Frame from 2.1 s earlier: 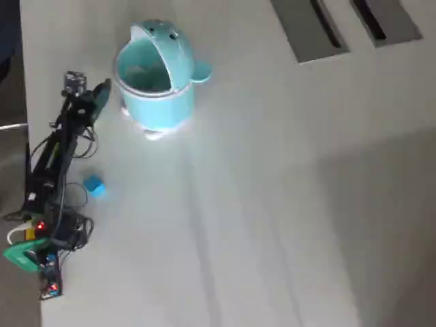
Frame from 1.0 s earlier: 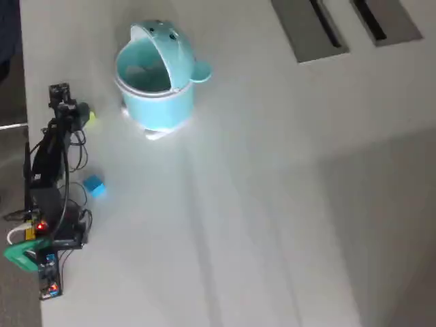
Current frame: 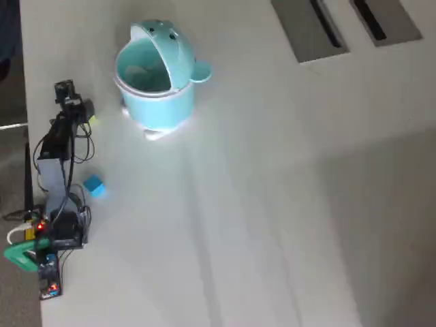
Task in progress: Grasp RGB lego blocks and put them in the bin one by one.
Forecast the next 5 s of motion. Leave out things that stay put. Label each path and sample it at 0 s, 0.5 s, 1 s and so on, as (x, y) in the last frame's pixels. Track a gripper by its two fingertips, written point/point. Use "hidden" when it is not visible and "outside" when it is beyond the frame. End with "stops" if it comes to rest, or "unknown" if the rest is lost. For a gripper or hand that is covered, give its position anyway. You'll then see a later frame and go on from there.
green lego block: (87, 115) hidden hidden hidden (120, 49) (150, 72) (164, 85) stops
gripper: (73, 111)/(85, 107) (76, 109)/(83, 107) (62, 97)/(70, 95) (81, 41)/(89, 41) (118, 43)/(125, 43) (129, 45)/(141, 47) (103, 46)/(117, 47) (80, 52)/(94, 53) (72, 81)/(85, 82) (73, 105)/(85, 106) (88, 139)/(100, 140)

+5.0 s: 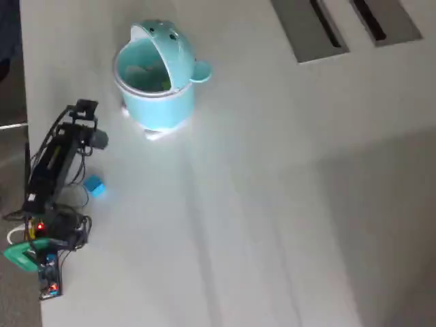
blue lego block: (94, 185) (94, 186) (95, 187) (96, 188) (97, 158) (98, 98) (108, 60) (139, 77) (155, 86) stops
gripper: (89, 142)/(101, 143) (88, 168)/(99, 169) (89, 181)/(100, 183) (90, 185)/(101, 188) (93, 164)/(100, 165) (91, 90)/(100, 91) (102, 40)/(111, 41) (128, 40)/(136, 41) (120, 47)/(133, 50) (102, 62)/(116, 65) (94, 98)/(107, 101)

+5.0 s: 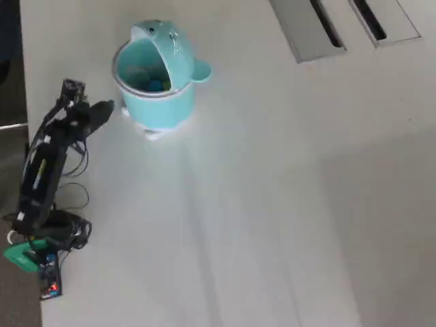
gripper: (94, 97)/(107, 100) (113, 108)/(125, 117) (133, 129)/(142, 141) (146, 149)/(151, 161) (145, 162)/(150, 173) (146, 176)/(149, 186) (146, 181)/(148, 191) (149, 188)/(148, 198) (148, 197)/(144, 206) (147, 200)/(142, 209) (147, 200)/(141, 209)

